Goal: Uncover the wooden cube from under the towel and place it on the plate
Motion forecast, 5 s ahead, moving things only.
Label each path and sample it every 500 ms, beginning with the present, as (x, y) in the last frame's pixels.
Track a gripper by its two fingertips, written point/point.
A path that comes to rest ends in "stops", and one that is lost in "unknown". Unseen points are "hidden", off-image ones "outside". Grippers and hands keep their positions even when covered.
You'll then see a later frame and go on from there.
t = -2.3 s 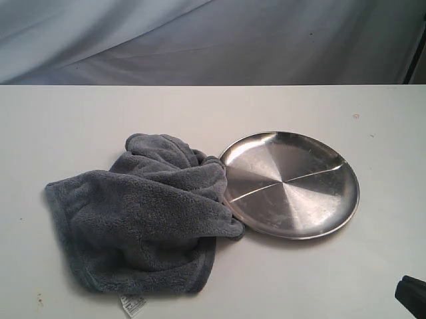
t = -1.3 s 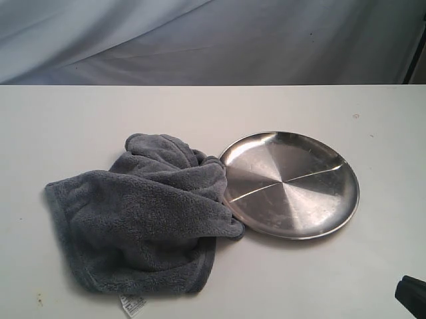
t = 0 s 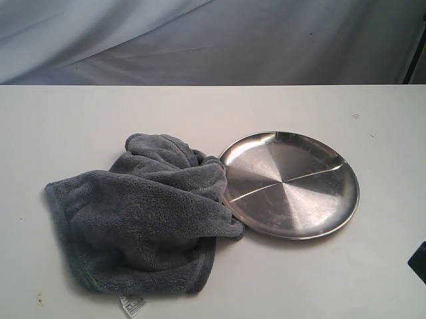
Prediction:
robot's right gripper: (421, 253)/(421, 253) outside outside (333, 70)/(333, 70) (233, 173)/(233, 173) (149, 223)/(149, 223) (184, 249)/(184, 249) (242, 159)/(242, 159) (203, 117)/(203, 117) (89, 167)/(89, 167) (124, 287)/(124, 287)

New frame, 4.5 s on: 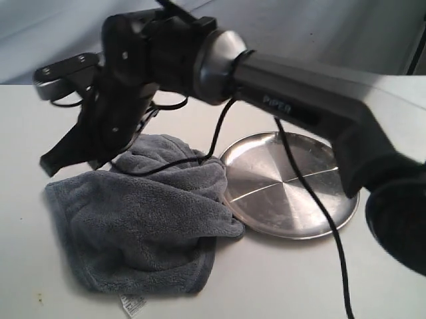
robot's right gripper: (89, 167)/(89, 167) (124, 287)/(124, 287) (273, 152)/(273, 152) (164, 136)/(164, 136) (94, 225)/(94, 225) (164, 299)/(164, 299) (258, 192)/(258, 192) (201, 127)/(201, 127) (116, 189)/(116, 189) (212, 268)/(212, 268) (230, 160)/(230, 160)

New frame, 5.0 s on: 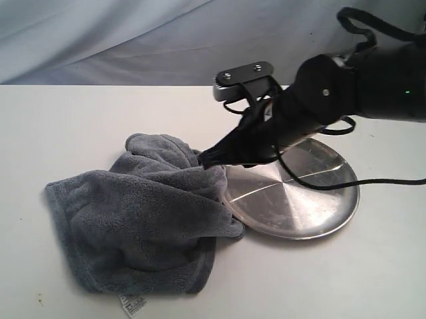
grey towel: (144, 216) (144, 216) (144, 216) (135, 194) (120, 158) (105, 122) (122, 133) (139, 144) (149, 150) (150, 152) (151, 156)
robot's right gripper: (230, 160)/(230, 160) (125, 188)/(158, 159) (129, 213)/(163, 176) (150, 200)/(153, 197) (111, 94)/(114, 92) (111, 54)/(114, 51) (148, 83)/(151, 81) (146, 91)/(149, 90) (152, 121)/(155, 120) (146, 125)/(161, 114) (139, 124)/(172, 98)

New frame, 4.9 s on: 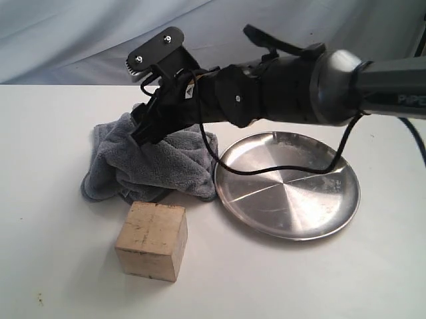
wooden cube: (152, 241) (152, 241) (152, 241) (152, 241) (152, 241) (152, 241) (152, 241) (152, 241) (151, 242) (153, 236) (172, 195)
robot's right gripper: (138, 122)/(170, 97) (166, 199)/(190, 161) (141, 248)/(163, 182) (134, 253)/(156, 190) (132, 258)/(155, 194) (136, 274)/(156, 211) (136, 276)/(159, 214) (135, 273)/(159, 211) (139, 277)/(163, 215) (140, 270)/(160, 222) (131, 244)/(156, 196)

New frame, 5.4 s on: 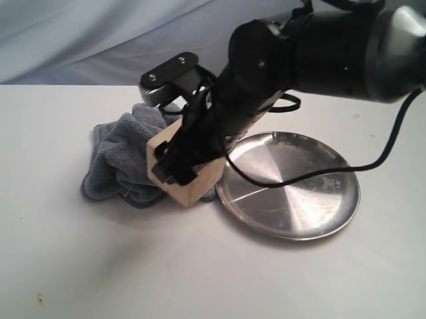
wooden cube: (186, 161) (218, 165) (250, 169) (282, 172) (282, 175) stops
robot's right gripper: (169, 175)/(207, 145) (240, 154)/(279, 136) (260, 168)/(299, 154) (261, 178)/(300, 164) (261, 181)/(299, 166) (253, 177)/(302, 158) (252, 161)/(303, 142) (252, 96)/(309, 76) (286, 88)/(288, 87) (351, 13)/(351, 13) outside

